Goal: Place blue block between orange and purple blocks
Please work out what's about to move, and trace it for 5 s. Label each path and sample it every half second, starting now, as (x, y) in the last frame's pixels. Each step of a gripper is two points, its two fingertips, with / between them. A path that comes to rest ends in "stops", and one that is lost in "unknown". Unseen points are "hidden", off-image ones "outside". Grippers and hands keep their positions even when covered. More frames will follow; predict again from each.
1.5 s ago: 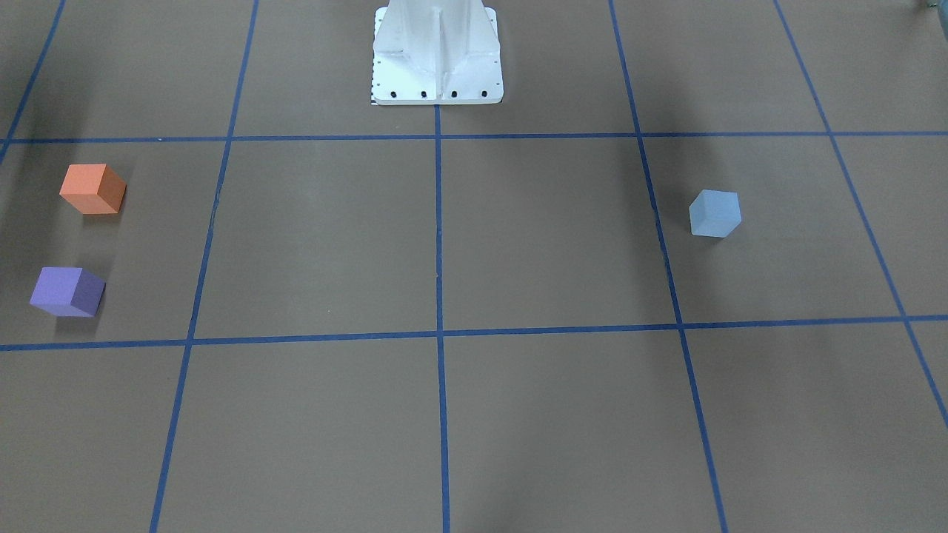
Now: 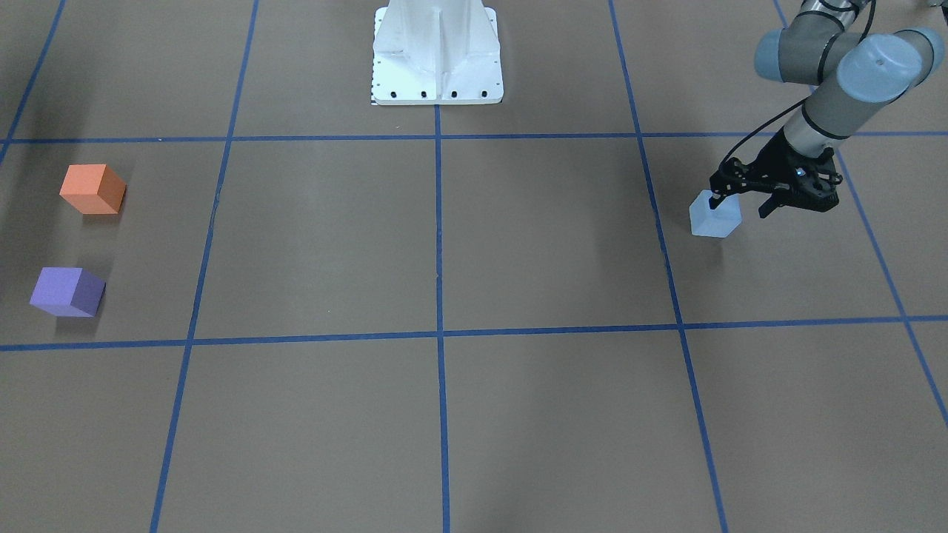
light blue block: (714, 213) (712, 213) (709, 213) (662, 216) (556, 222) (451, 229) (433, 234) stops
robot's left gripper: (763, 217)/(716, 208) (740, 217)/(695, 210) (731, 219)/(693, 214) (695, 217)/(664, 213) (566, 216)/(533, 215) (459, 226)/(426, 227) (458, 238)/(410, 239) (490, 245)/(436, 237) (672, 265)/(611, 245) (885, 243)/(818, 236) outside
robot's right gripper: outside outside outside outside outside outside outside outside (88, 147)/(34, 184) (339, 157)/(282, 179) (445, 162)/(390, 173)

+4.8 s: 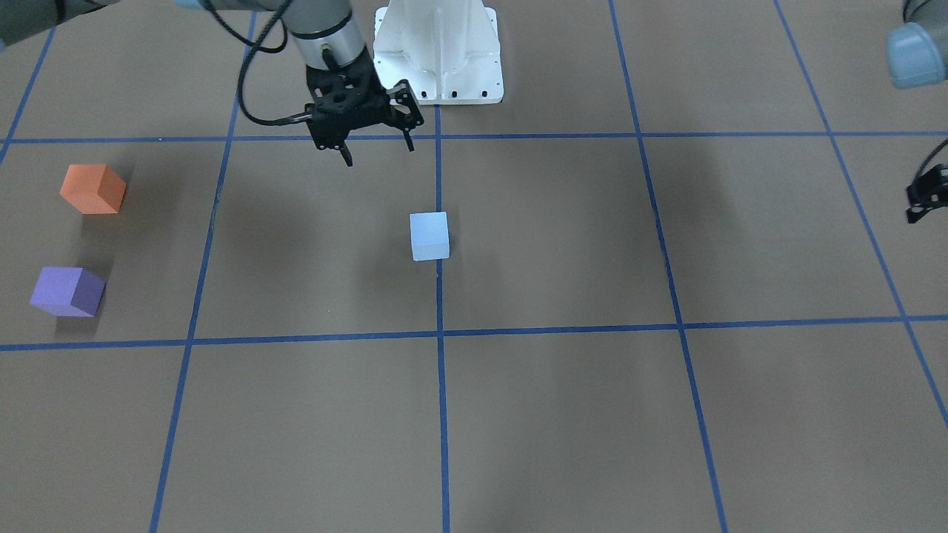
light blue block: (430, 237) (430, 237) (430, 237) (430, 238) (430, 238) (359, 234) (244, 228) (133, 222) (95, 229) (57, 236) (63, 240)
robot's left gripper: outside/(911, 221) outside outside outside outside outside outside outside stops
robot's right gripper: (407, 151)/(351, 166) (460, 182)/(407, 190) (461, 209)/(410, 220) (456, 227)/(406, 238) (455, 242)/(410, 251) (439, 237)/(404, 243) (338, 225)/(296, 235) (163, 225)/(118, 235) (82, 230)/(42, 236) (77, 246)/(41, 249) (91, 249)/(53, 252)

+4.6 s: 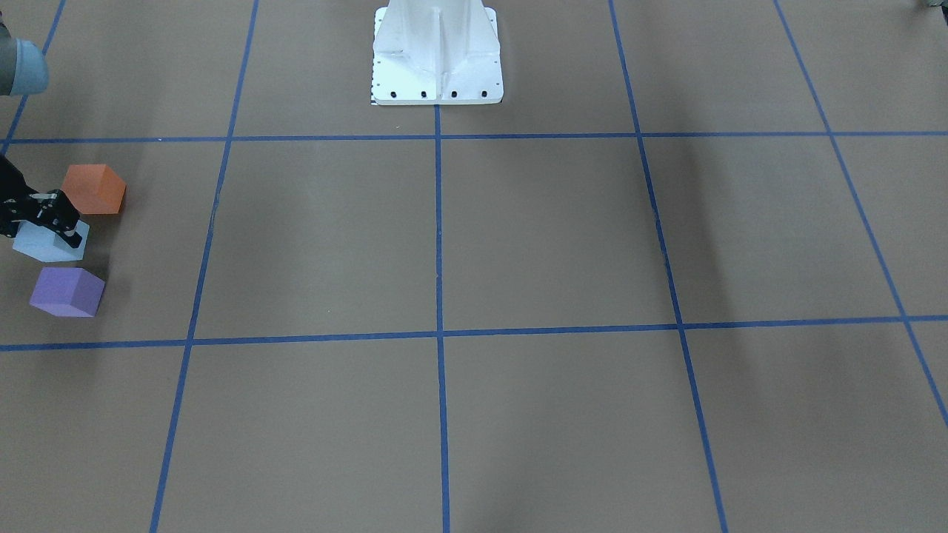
light blue block: (52, 237) (65, 241) (75, 241) (83, 240) stops
robot's right gripper: (78, 246)/(42, 249) (93, 249)/(54, 253) (96, 246)/(40, 252) outside outside outside stops

